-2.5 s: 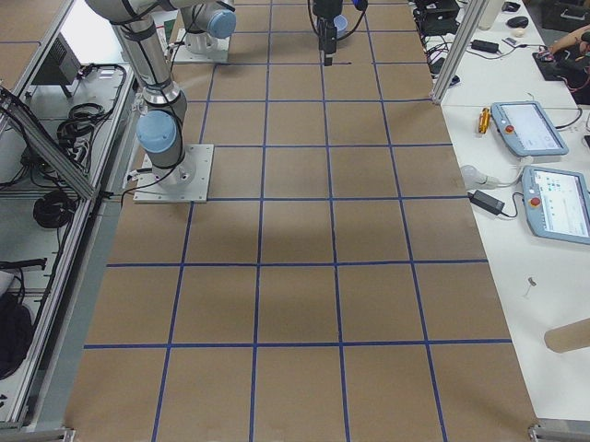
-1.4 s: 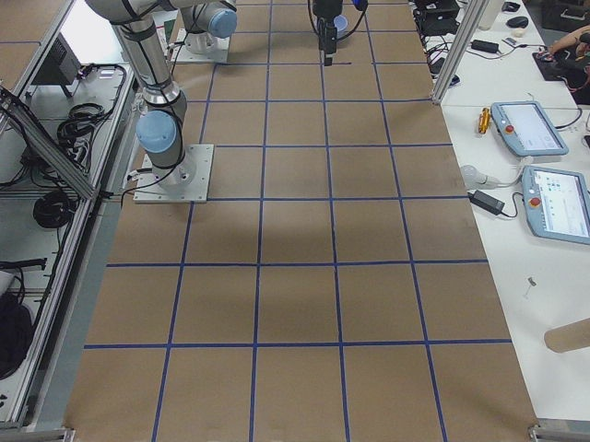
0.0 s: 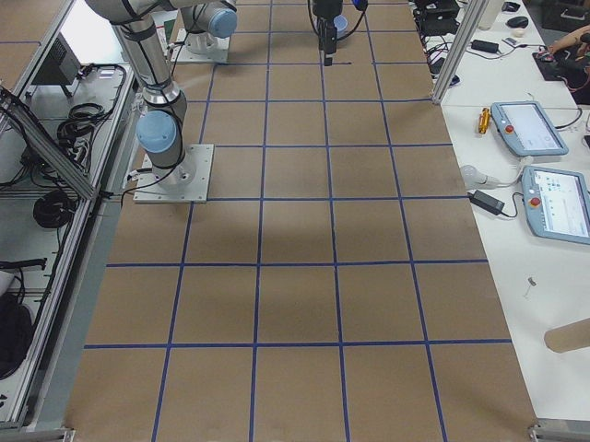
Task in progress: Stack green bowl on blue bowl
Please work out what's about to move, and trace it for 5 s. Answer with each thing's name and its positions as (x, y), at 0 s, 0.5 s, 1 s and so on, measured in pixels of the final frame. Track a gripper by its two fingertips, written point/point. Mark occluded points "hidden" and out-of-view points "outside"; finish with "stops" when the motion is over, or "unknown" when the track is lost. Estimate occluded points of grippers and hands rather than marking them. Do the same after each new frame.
robot's left gripper: outside outside outside outside outside outside outside outside outside (313, 8)/(312, 8) (310, 14)/(309, 14)

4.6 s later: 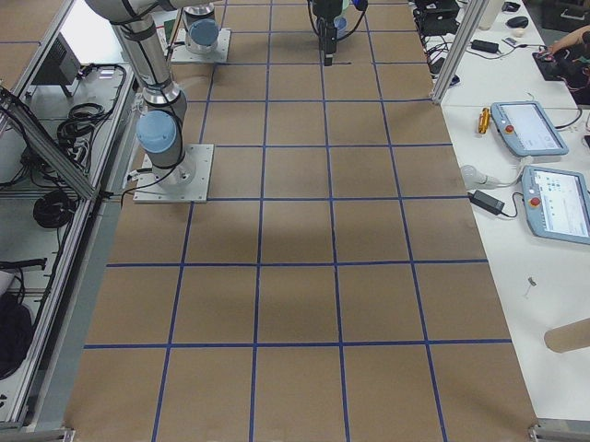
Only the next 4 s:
green bowl: (341, 4) (340, 11) (340, 18) stops
robot's left gripper: (311, 10)/(310, 11) (311, 13)/(310, 14) (315, 12)/(310, 13) (322, 5)/(304, 10) outside/(305, 3) outside outside outside outside

